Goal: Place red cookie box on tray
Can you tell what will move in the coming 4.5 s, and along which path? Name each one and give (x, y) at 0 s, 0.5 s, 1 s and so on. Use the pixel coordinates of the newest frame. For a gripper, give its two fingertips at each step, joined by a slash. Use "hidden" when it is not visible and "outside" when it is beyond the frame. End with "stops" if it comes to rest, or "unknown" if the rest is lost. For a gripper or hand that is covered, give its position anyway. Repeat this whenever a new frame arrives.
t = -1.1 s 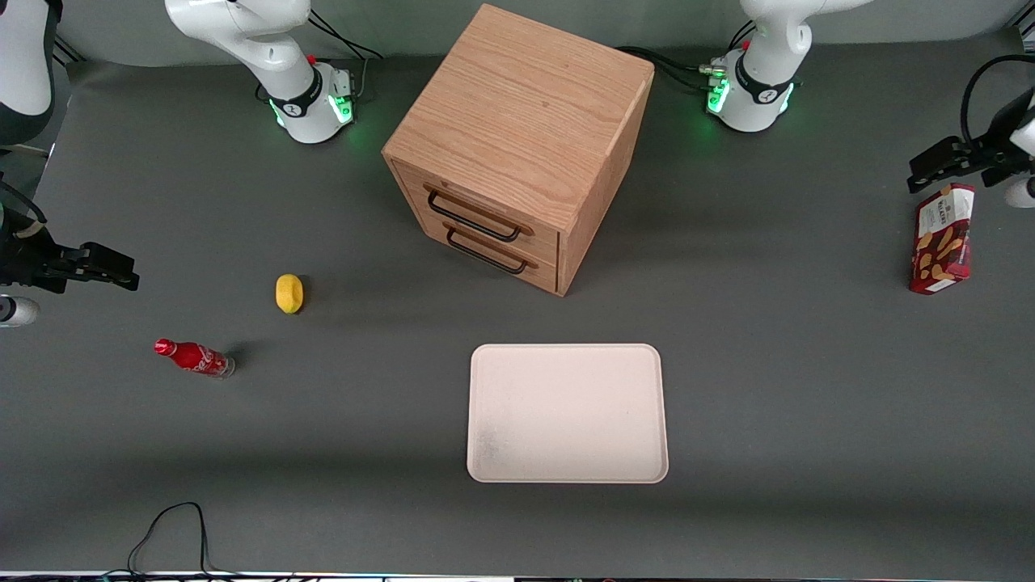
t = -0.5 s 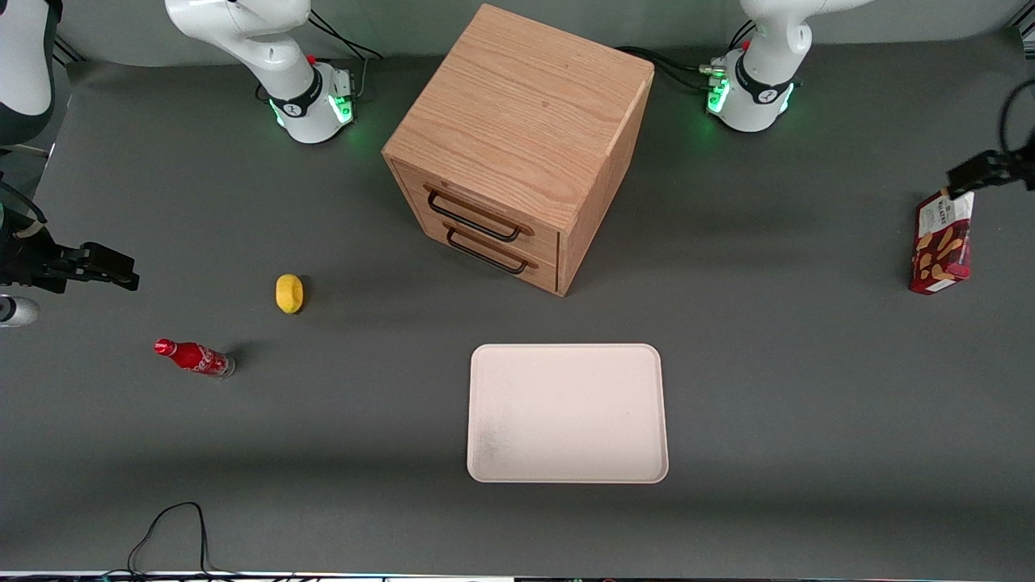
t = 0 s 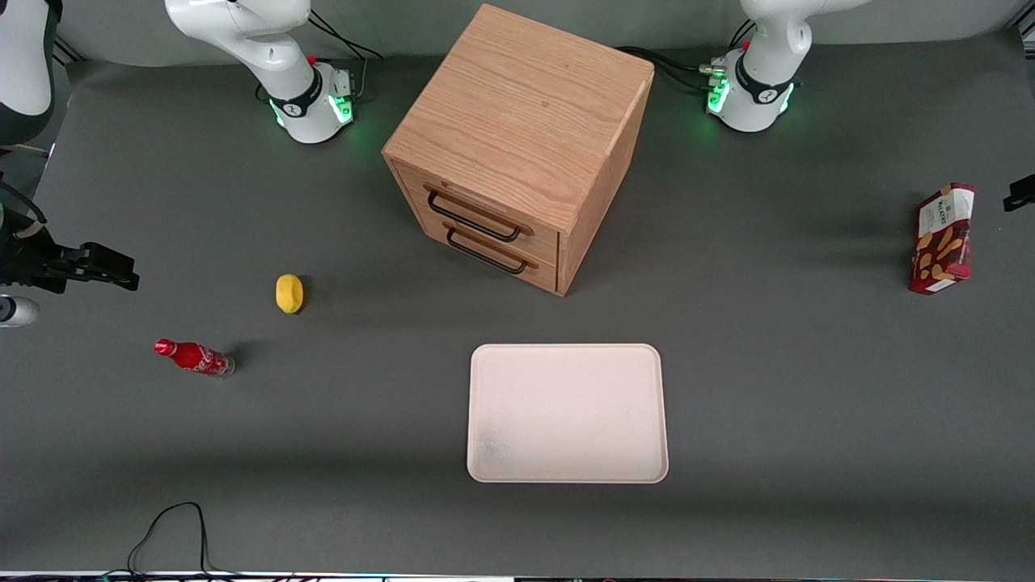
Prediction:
red cookie box: (941, 239) (941, 239) (940, 240) (940, 243) (941, 261) (860, 287) (709, 355) (650, 392) stops
gripper: (1007, 206)/outside (954, 221)/(1005, 227) (937, 225)/(974, 233) (954, 234)/(956, 234) (982, 252)/(984, 252) (872, 277)/(873, 277) (711, 357)/(711, 357) (655, 387)/(656, 387) (640, 398)/(672, 395) (772, 338)/(829, 330)

